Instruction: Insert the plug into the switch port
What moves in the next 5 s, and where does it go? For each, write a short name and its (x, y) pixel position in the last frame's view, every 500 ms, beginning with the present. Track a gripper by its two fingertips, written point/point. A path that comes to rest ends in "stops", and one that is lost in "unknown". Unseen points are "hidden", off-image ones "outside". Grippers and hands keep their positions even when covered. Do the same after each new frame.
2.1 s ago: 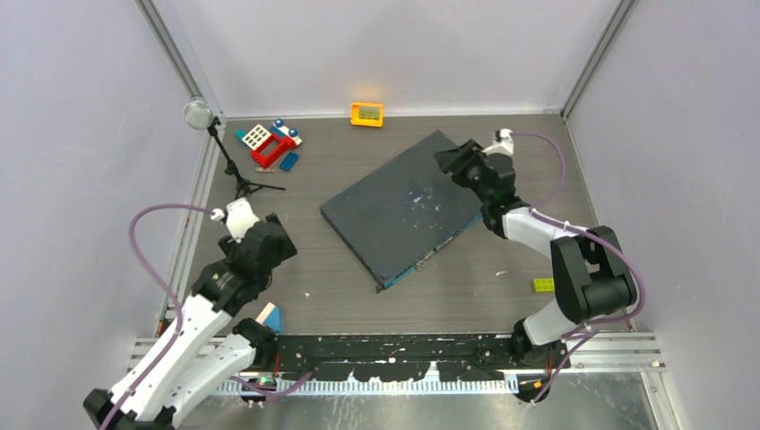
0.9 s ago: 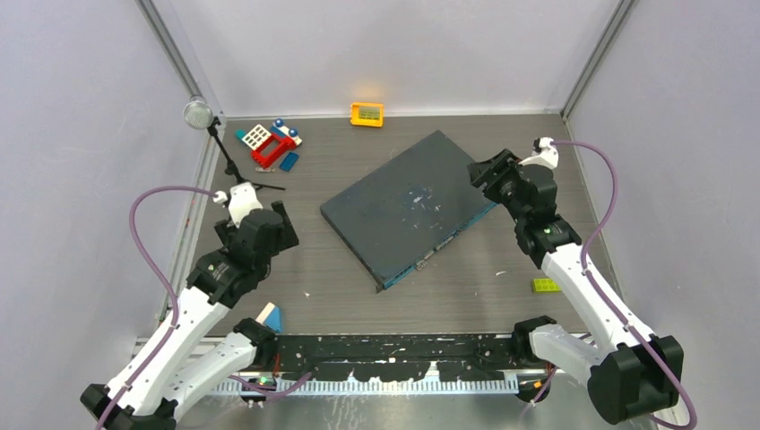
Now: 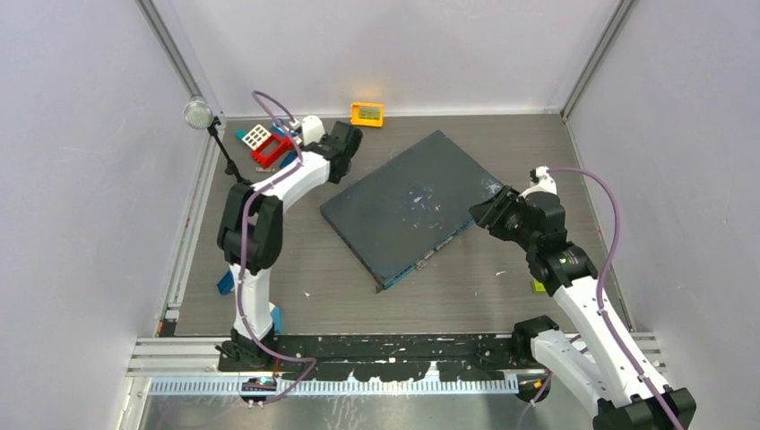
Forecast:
microphone on black tripod: (228, 160) (228, 160) (226, 160) (223, 160) (221, 160) (218, 163) (216, 164) (210, 164) (205, 165) stops
robot's left gripper: (306, 172)/(321, 163) (269, 172)/(278, 162) (267, 176)/(278, 164) (261, 172)/(271, 159) (260, 179)/(272, 163) (259, 182)/(274, 163) (265, 176)/(280, 156) (258, 182)/(271, 160) (251, 180)/(261, 161) (254, 176)/(264, 158) (256, 174)/(264, 162)
robot's right gripper: (472, 210)/(484, 216) (471, 216)/(483, 221) (470, 221)/(482, 226) (470, 223)/(482, 228) (469, 223)/(481, 228) stops

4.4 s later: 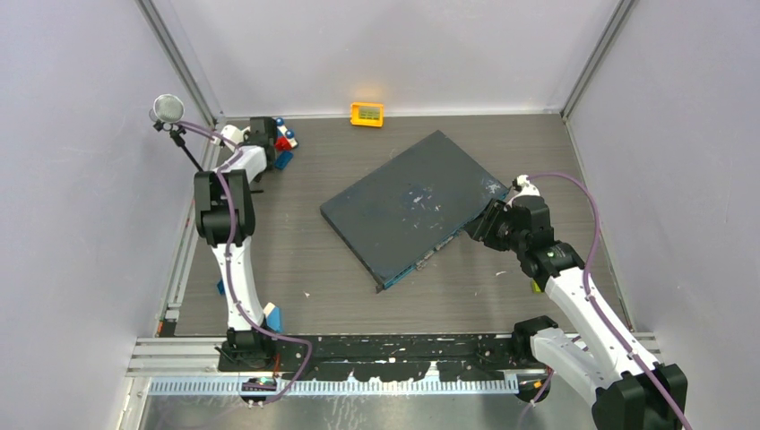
small silver plug module: hidden hidden hidden hidden (385, 242) (394, 248) (407, 232) (409, 232) (410, 243) stops
robot's left gripper: (254, 175)/(263, 158) (255, 175)/(265, 161) (259, 172)/(261, 170) (272, 161)/(274, 159) (367, 192)/(370, 192) (400, 237)/(402, 240) (410, 228)/(411, 231) (405, 222)/(407, 226) (415, 242)/(416, 246) stops
robot's right gripper: (466, 228)/(478, 232) (466, 228)/(478, 232) (466, 227)/(478, 232) (467, 228)/(479, 232) (477, 224)/(492, 229) (474, 228)/(492, 227) (461, 225)/(469, 216) (449, 208)/(454, 209) (423, 242)/(429, 237) (414, 244)/(419, 241) (414, 244)/(419, 242)

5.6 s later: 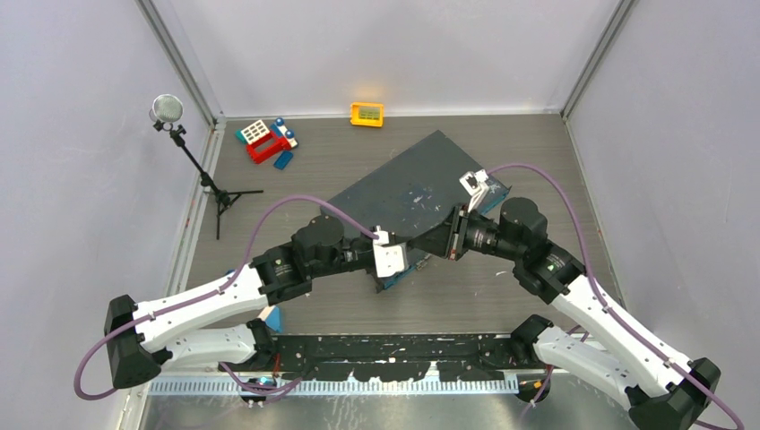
small silver plug module: (411, 244) (412, 252) (418, 263) (425, 269) (431, 274) (435, 281) (421, 274) (402, 265) stops
robot's left gripper: (414, 242)/(414, 246) (404, 222)/(412, 267) (388, 248)/(387, 296) (414, 250)/(410, 297) (435, 264)/(430, 299) (436, 285)/(435, 288) (421, 265)/(421, 271) (400, 260)/(399, 266) stops
robot's right gripper: (412, 242)/(413, 242) (417, 246)/(417, 246) (433, 275)/(433, 274) (438, 274)/(438, 273) (440, 277)/(440, 276) (444, 283)/(444, 282) (441, 302)/(436, 262) (431, 277)/(438, 241) (417, 268)/(420, 238) (413, 282)/(413, 252) (406, 275)/(406, 256)

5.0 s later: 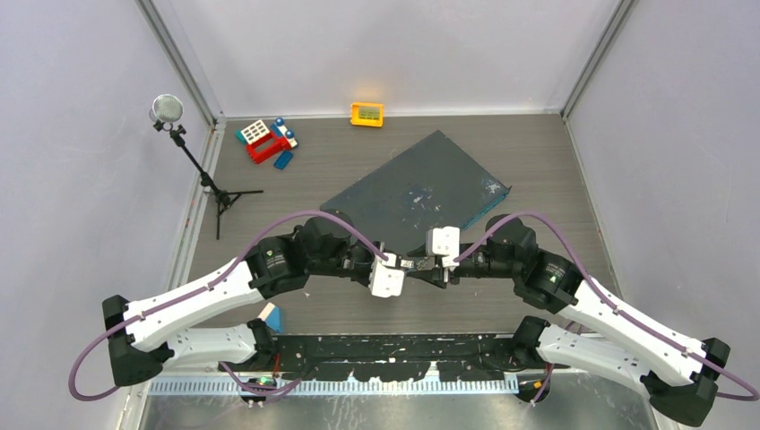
small silver plug module: (406, 264) (408, 261) (426, 239) (456, 239) (475, 235) (491, 232) (489, 234) (481, 235) (459, 243) (439, 242) (431, 240)
dark grey network switch: (412, 205) (412, 205) (412, 205) (412, 205) (412, 205) (412, 205) (410, 204) (399, 198) stops
robot's left gripper: (402, 260)/(401, 266) (401, 259)/(400, 265) (382, 220)/(398, 261) (367, 203)/(397, 222) (368, 248)/(393, 273) (371, 256)/(395, 284) (367, 256)/(388, 279) (331, 253)/(357, 266) (329, 217)/(359, 231) (349, 156)/(379, 165) (366, 157)/(390, 164)
robot's right gripper: (406, 274)/(407, 256) (407, 264)/(407, 262) (431, 247)/(433, 245) (474, 245)/(478, 245) (490, 241)/(493, 241) (489, 243)/(493, 244) (487, 246)/(490, 246) (481, 247)/(485, 247) (461, 255)/(464, 254) (437, 253)/(440, 252) (436, 250)/(439, 249)

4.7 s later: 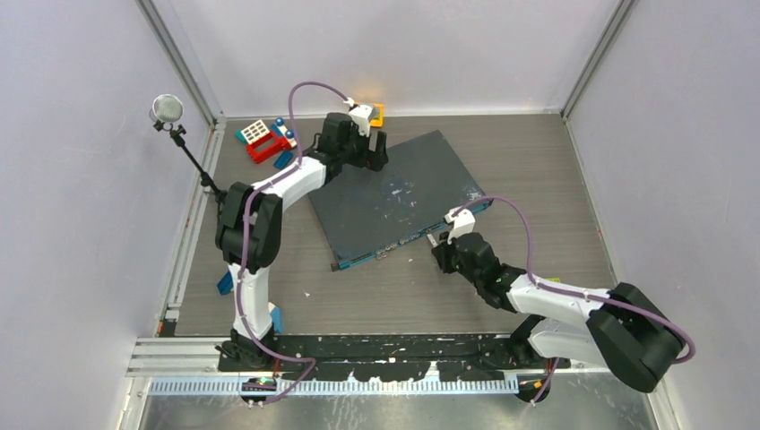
robot's left gripper: (361, 150)/(387, 159) (368, 162)/(391, 169) (370, 161)/(388, 168) (372, 161)/(389, 168) (373, 162)/(389, 168) stops
robot's right gripper: (436, 250)/(438, 249) (434, 247)/(437, 246) (431, 244)/(434, 243) (430, 244)/(433, 243) (431, 242)/(434, 241) (431, 239)/(434, 238) (428, 238)/(431, 237) (419, 237)/(438, 231) (432, 248)/(439, 247) (439, 252)/(439, 252) (432, 246)/(432, 246)

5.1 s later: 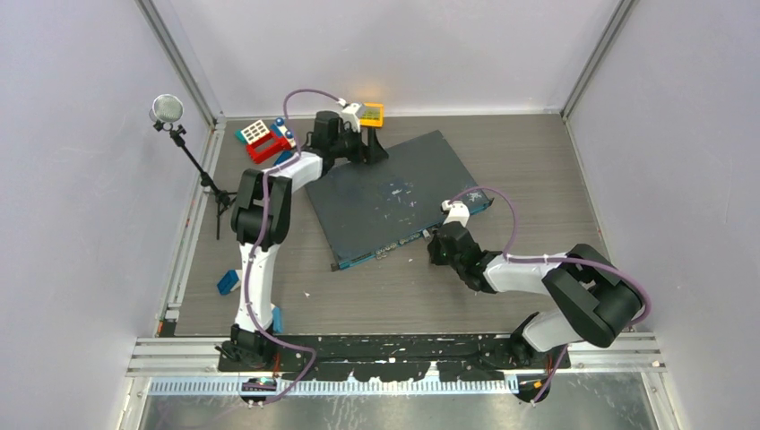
robot's left gripper: (370, 150)/(387, 154) (363, 157)/(379, 158) (369, 158)/(381, 161) (369, 158)/(380, 161) (369, 158)/(380, 161) (369, 158)/(380, 160) (369, 158)/(380, 160) (369, 158)/(380, 160) (367, 156)/(382, 158) (346, 161)/(373, 160) (296, 238)/(328, 231)
robot's right gripper: (430, 246)/(430, 246) (431, 248)/(431, 248) (442, 247)/(442, 247) (430, 242)/(430, 242) (428, 237)/(428, 237) (427, 236)/(427, 236) (427, 236)/(427, 236) (427, 237)/(427, 237) (442, 249)/(442, 249) (452, 246)/(472, 249) (468, 249)/(492, 257)

